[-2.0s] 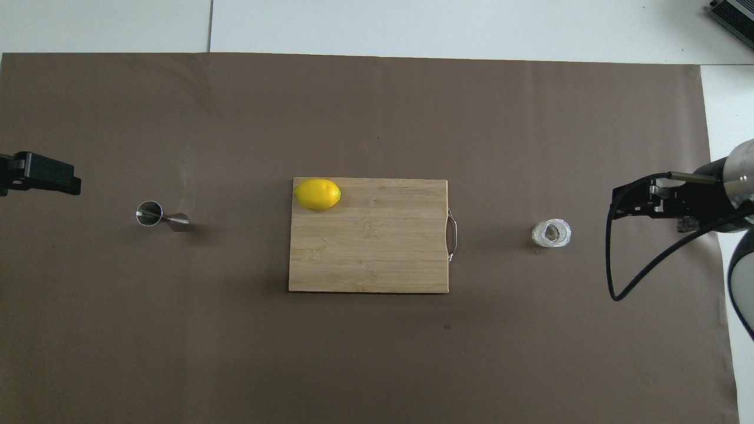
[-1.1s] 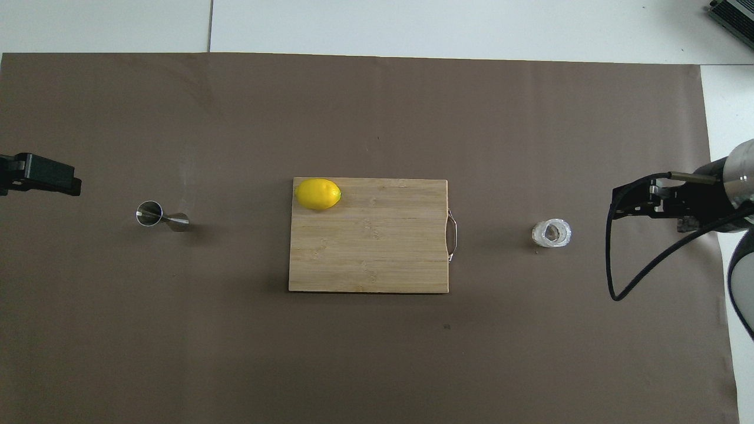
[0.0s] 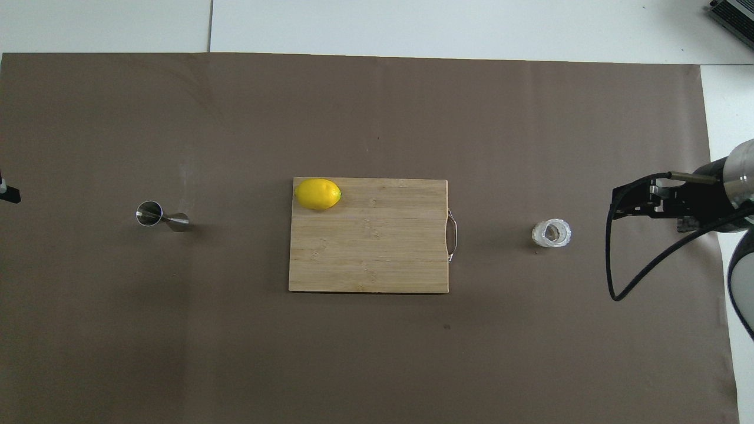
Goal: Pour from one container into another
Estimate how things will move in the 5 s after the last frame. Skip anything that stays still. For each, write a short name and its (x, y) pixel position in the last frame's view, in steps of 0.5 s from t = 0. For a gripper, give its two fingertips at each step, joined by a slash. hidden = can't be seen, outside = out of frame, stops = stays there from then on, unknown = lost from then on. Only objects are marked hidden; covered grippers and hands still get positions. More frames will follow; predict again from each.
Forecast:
robot's left gripper: (5, 195)/outside (11, 187)/outside (33, 185)/(16, 234) (46, 187)/(34, 236) (69, 184)/(62, 231) (119, 169)/(115, 213) (136, 172)/(131, 215) (142, 179)/(135, 221) (145, 184)/(137, 227) (151, 193)/(141, 235) (154, 196)/(143, 239)

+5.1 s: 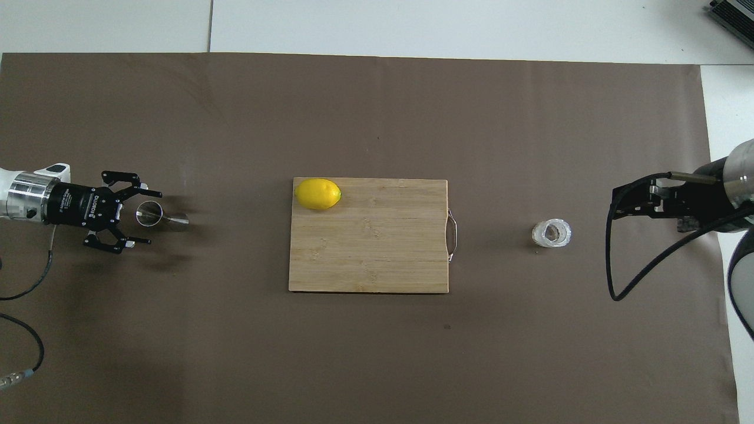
steel jigger: (163, 218) (163, 218) (163, 218) (163, 218) (162, 218) (161, 220) (159, 223) (157, 220) (163, 202) (193, 181) (246, 173)
robot's left gripper: (155, 196)/(145, 240) (159, 201)/(148, 245) (158, 202)/(147, 246) (158, 206)/(148, 244) (159, 205)/(151, 241) (157, 214)/(152, 236) (155, 215)/(152, 231) (152, 208)/(149, 224) (163, 190)/(161, 207) (198, 170)/(198, 187) (258, 161)/(260, 178)

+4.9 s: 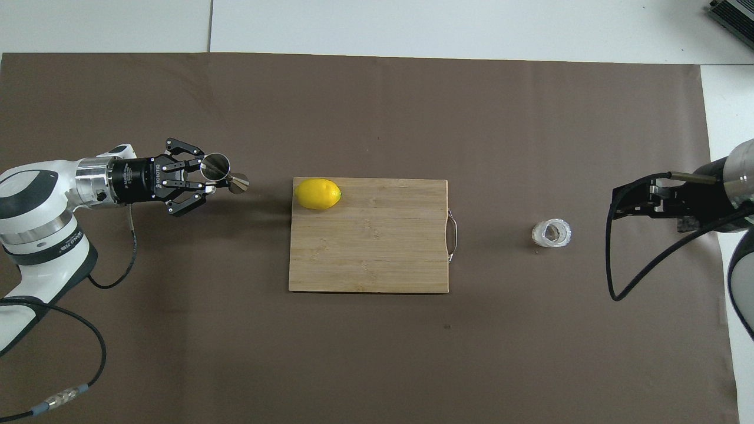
steel jigger: (224, 172) (297, 174) (328, 180) (367, 196) (377, 214) (377, 224) (376, 228) stops
robot's left gripper: (242, 162)/(243, 179) (299, 166)/(302, 183) (350, 178)/(354, 195) (371, 199)/(375, 215) (377, 212)/(381, 228) (374, 220)/(379, 235) (374, 222)/(378, 236) (374, 223)/(378, 237) (374, 224)/(378, 238) (374, 224)/(377, 237) (370, 218)/(377, 245)

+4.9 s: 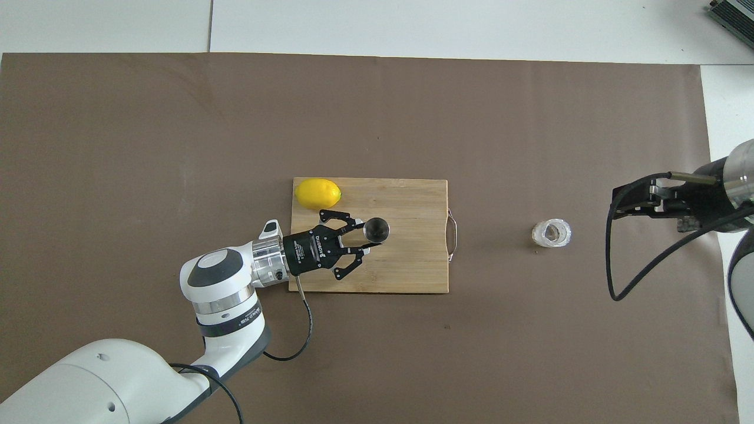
robot's left gripper: (373, 222)/(377, 239) (363, 211)/(375, 252) (358, 208)/(371, 250) (344, 206)/(353, 250) (309, 199)/(313, 246) (268, 188)/(264, 236) (230, 186)/(215, 233) (198, 188)/(171, 230) (178, 185)/(138, 217) (132, 171)/(82, 191) (108, 174)/(52, 184)

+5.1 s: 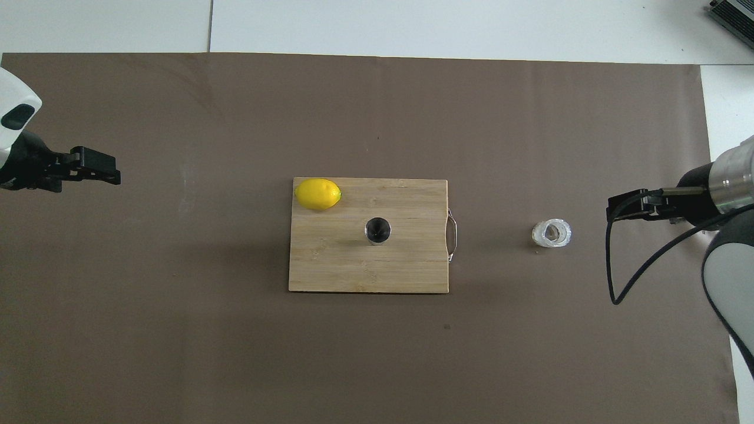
small clear glass: (551, 233) (551, 233) (551, 233) (551, 233) (551, 233) (551, 233) (551, 233) (549, 231) (546, 221) (511, 201) (483, 188)
robot's left gripper: (115, 176)/(58, 183) (132, 182)/(73, 181) (115, 190)/(54, 187) (90, 189)/(24, 187) (74, 192)/(4, 190) (74, 193)/(5, 191) (75, 193)/(5, 191) (75, 193)/(5, 191) (78, 194)/(10, 192) (84, 193)/(17, 191) (86, 190)/(19, 188)
robot's right gripper: (666, 217)/(608, 218) (611, 216)/(576, 245) (582, 207)/(564, 246) (567, 215)/(560, 255) (557, 210)/(556, 251) (551, 213)/(552, 254) (548, 217)/(550, 257) (546, 220)/(547, 250) (543, 215)/(544, 237) (517, 186)/(516, 210) (478, 176)/(474, 201)

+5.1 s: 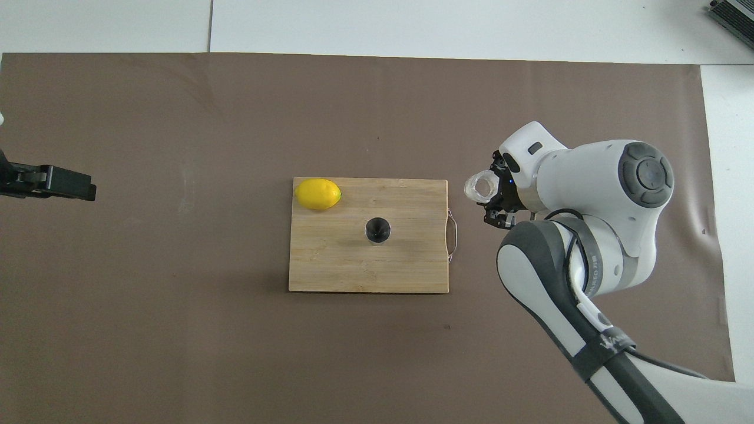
small clear glass: (482, 187) (451, 184) hidden hidden (413, 188) (404, 201) (401, 208) (403, 211) (403, 220) stops
robot's left gripper: (87, 190)/(21, 188) (89, 190)/(23, 187) (94, 190)/(29, 187) (96, 193)/(30, 189) (102, 197)/(37, 192) (98, 200)/(31, 195) (82, 211)/(14, 207) (80, 213)/(11, 209) (77, 213)/(8, 209) stops
robot's right gripper: (474, 176)/(471, 201) (459, 173)/(456, 200) (448, 171)/(446, 198) (431, 172)/(432, 199) (416, 182)/(419, 208) (405, 187)/(410, 213) (402, 194)/(407, 220) (412, 194)/(416, 219) (404, 202)/(410, 227) (410, 202)/(417, 227) (410, 197)/(418, 221)

